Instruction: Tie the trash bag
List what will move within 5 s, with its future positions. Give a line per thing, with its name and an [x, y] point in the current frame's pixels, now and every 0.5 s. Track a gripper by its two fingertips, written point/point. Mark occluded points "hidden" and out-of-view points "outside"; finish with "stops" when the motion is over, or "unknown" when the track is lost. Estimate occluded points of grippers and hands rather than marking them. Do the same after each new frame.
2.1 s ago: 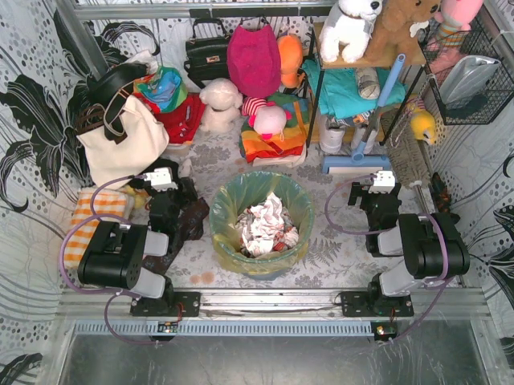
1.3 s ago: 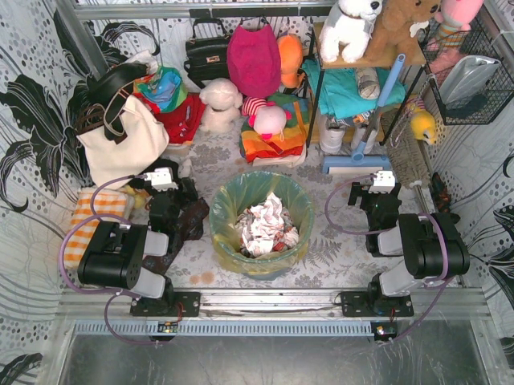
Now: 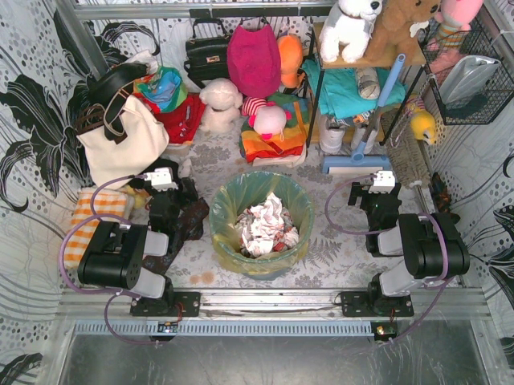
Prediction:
robot's left gripper: [163, 181]/[189, 178] [164, 181]/[189, 178] [165, 169]/[191, 162] [168, 160]/[194, 150] [180, 180]/[206, 171] [196, 193]/[221, 186] [197, 199]/[216, 194] [208, 206]/[221, 203] [211, 209]/[220, 208] [213, 213]/[217, 212] [217, 205]/[219, 205]
robot's right gripper: [355, 185]/[381, 186] [356, 183]/[383, 184] [361, 172]/[388, 175] [354, 162]/[381, 168] [346, 170]/[366, 177] [327, 179]/[344, 185] [305, 203]/[318, 206] [299, 205]/[309, 207] [300, 204]/[307, 206] [303, 205]/[305, 206] [303, 198]/[305, 198]

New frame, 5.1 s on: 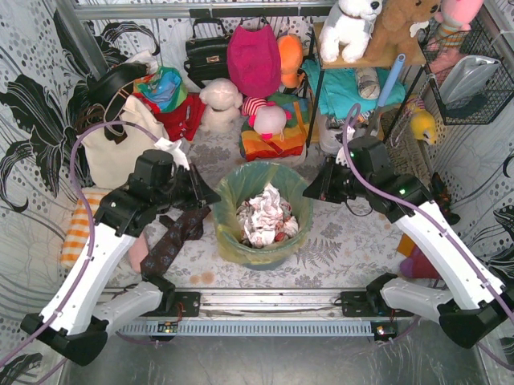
yellow trash bag: [263, 213] [267, 200] stops
teal trash bin: [263, 216] [267, 203] stops
robot's left gripper: [218, 199]/[221, 199] [223, 185]/[226, 184] [220, 181]/[235, 179] [189, 186]/[206, 181] [202, 227]/[214, 219] [216, 228]/[226, 223] [224, 226]/[232, 222] [228, 228]/[234, 225] [231, 226]/[231, 226] stops
robot's right gripper: [303, 193]/[305, 194] [308, 179]/[309, 179] [306, 175]/[314, 176] [318, 164]/[333, 167] [337, 176]/[351, 180] [338, 180]/[352, 184] [333, 183]/[347, 187] [333, 186]/[347, 190] [331, 190]/[346, 194] [333, 214]/[342, 218] [314, 216]/[320, 218]

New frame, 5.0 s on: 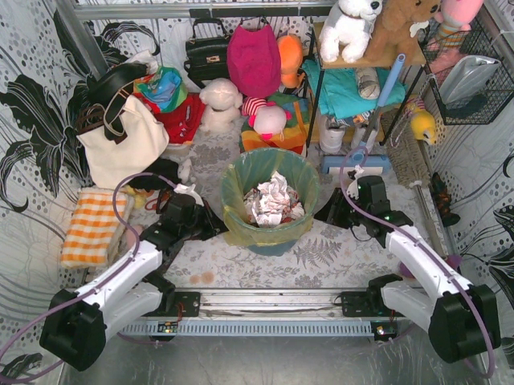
yellow trash bag: [270, 197] [270, 197] [270, 197] [269, 197] [269, 197] [267, 195] [267, 195] [261, 195] stops
robot's left gripper: [230, 228]/[230, 228] [229, 228]/[229, 228] [229, 229]/[229, 229] [228, 228]/[228, 228] [222, 217]/[222, 217] [217, 199]/[217, 199] [214, 192]/[214, 192] [214, 179]/[214, 179] [220, 172]/[220, 172] [227, 183]/[227, 183] [227, 183]/[227, 183]
robot's right gripper: [315, 216]/[321, 219] [308, 221]/[313, 222] [305, 219]/[308, 220] [307, 220]/[307, 220] [313, 202]/[313, 202] [318, 187]/[318, 187] [320, 178]/[320, 178] [319, 164]/[319, 164] [322, 158]/[324, 159] [310, 187]/[316, 190] [313, 186]/[313, 186]

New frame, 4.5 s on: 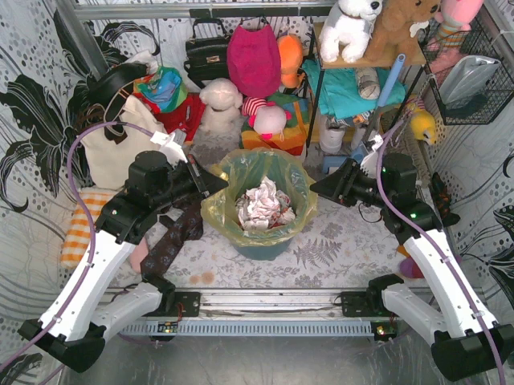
yellow trash bag: [259, 197] [261, 197] [263, 195] [267, 189] [265, 189] [264, 191] [265, 189] [267, 185] [268, 186] [267, 194] [267, 189]
robot's left gripper: [227, 183]/[227, 183] [226, 183]/[226, 183] [227, 183]/[227, 183] [233, 172]/[233, 172] [237, 151]/[237, 151] [235, 176]/[235, 176] [235, 175]/[235, 175] [234, 173]/[234, 173] [230, 151]/[230, 151] [231, 167]/[231, 167] [227, 170]/[227, 170]
robot's right gripper: [310, 187]/[316, 190] [313, 186]/[313, 186] [315, 179]/[315, 179] [310, 149]/[310, 149] [315, 136]/[317, 137] [312, 179]/[320, 183] [308, 184]/[309, 185] [309, 179]/[309, 179] [308, 148]/[308, 148] [311, 148]/[311, 148] [311, 135]/[311, 135]

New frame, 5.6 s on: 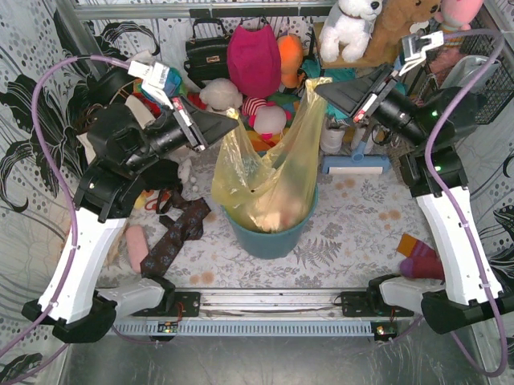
robot's left gripper: [235, 120]/[235, 120] [189, 117]/[189, 117] [206, 125]/[206, 125] [218, 127]/[218, 127] [222, 132]/[223, 135] [215, 127]/[222, 146] [207, 126]/[216, 146] [193, 121]/[211, 142] [227, 138]/[239, 172] [244, 148]/[246, 169] [252, 173]/[252, 173]
robot's right gripper: [319, 87]/[319, 87] [322, 104]/[322, 104] [330, 108]/[330, 108] [332, 111]/[340, 110] [322, 118]/[329, 99] [263, 143]/[268, 113] [207, 147]/[218, 120] [217, 142]/[217, 142] [220, 143]/[220, 143] stops

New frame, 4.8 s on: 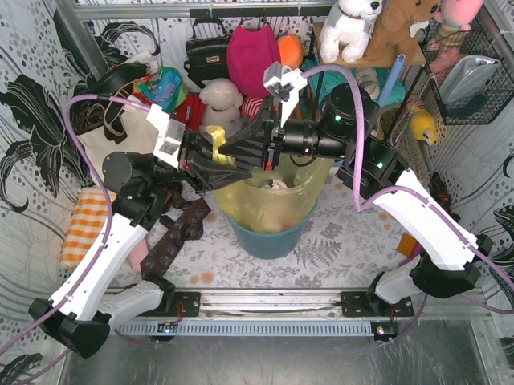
robot's left gripper: [251, 166]/[251, 172] [252, 178]/[252, 178] [252, 185]/[252, 185] [254, 186]/[254, 186] [252, 175]/[252, 175] [253, 174]/[253, 174] [255, 180]/[256, 189] [243, 162]/[247, 194] [242, 146]/[245, 160] [240, 159]/[240, 159] [241, 160]/[241, 160]
robot's right gripper: [221, 147]/[221, 147] [224, 142]/[224, 142] [227, 132]/[227, 132] [233, 136]/[240, 123] [218, 119]/[233, 104] [219, 124]/[220, 122] [225, 124]/[225, 124] [227, 129]/[227, 129] [223, 137]/[226, 133] [252, 118]/[274, 106] [283, 109]/[310, 90]

